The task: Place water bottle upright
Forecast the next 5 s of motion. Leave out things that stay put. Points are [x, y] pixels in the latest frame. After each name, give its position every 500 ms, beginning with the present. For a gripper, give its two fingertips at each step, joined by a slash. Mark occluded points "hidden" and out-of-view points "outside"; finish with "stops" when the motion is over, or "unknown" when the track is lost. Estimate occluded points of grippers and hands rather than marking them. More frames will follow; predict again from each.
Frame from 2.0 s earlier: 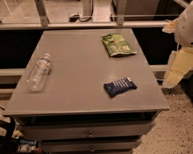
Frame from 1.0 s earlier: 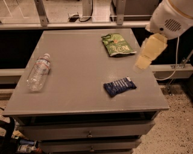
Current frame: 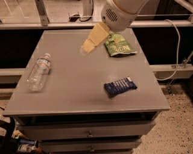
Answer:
robot gripper with yellow fingers: [83, 53]/[116, 26] [81, 50]/[118, 29] [80, 47]/[119, 32] [73, 44]/[117, 35] [58, 43]/[104, 37] [43, 42]/[92, 40] [30, 45]/[80, 44] [23, 49]/[75, 48] [21, 49]/[73, 49] [19, 51]/[70, 51] [18, 55]/[68, 57]

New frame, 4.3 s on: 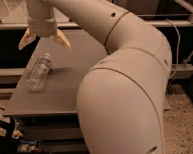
clear plastic water bottle: [39, 73] [39, 73] [39, 73] [39, 73] [39, 73] [39, 73] [38, 73] [38, 73] [40, 71] [45, 68] [50, 64]
robot gripper with yellow fingers: [20, 49]/[70, 50] [19, 54]/[69, 55] [18, 58]/[67, 61] [16, 62]/[65, 64] [14, 64]/[63, 65] [17, 66]/[60, 67] [26, 69]/[52, 71] [29, 70]/[49, 71] [32, 68]/[50, 69] [36, 65]/[54, 65] [40, 61]/[58, 62]

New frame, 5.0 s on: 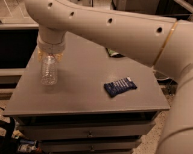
clear plastic water bottle: [50, 64] [54, 52] [58, 40] [61, 28] [60, 23] [59, 21] [60, 18] [60, 17] [56, 17] [51, 21] [46, 26]
robot gripper with yellow fingers: [40, 61]/[58, 62] [44, 50]/[60, 49] [47, 39]/[61, 35] [50, 29]/[62, 23] [49, 26]/[60, 18] [48, 24]/[58, 14] [49, 21]/[58, 10] [49, 18]/[58, 7] [45, 20]/[54, 7] [41, 26]/[49, 10] [36, 31]/[44, 16]

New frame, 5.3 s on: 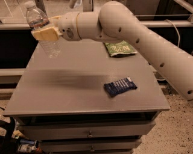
clear plastic water bottle: [43, 30] [39, 34] [35, 38] [36, 42] [38, 45] [39, 47] [40, 49] [42, 51] [43, 52] stops
robot gripper with yellow fingers: [32, 34]/[41, 21] [27, 38]/[37, 25] [23, 41]/[32, 29] [25, 45]/[34, 32] [27, 48]/[36, 35] [29, 50]/[37, 37] [30, 52]/[38, 39] [31, 53]/[39, 41] [32, 54]/[40, 42] stops

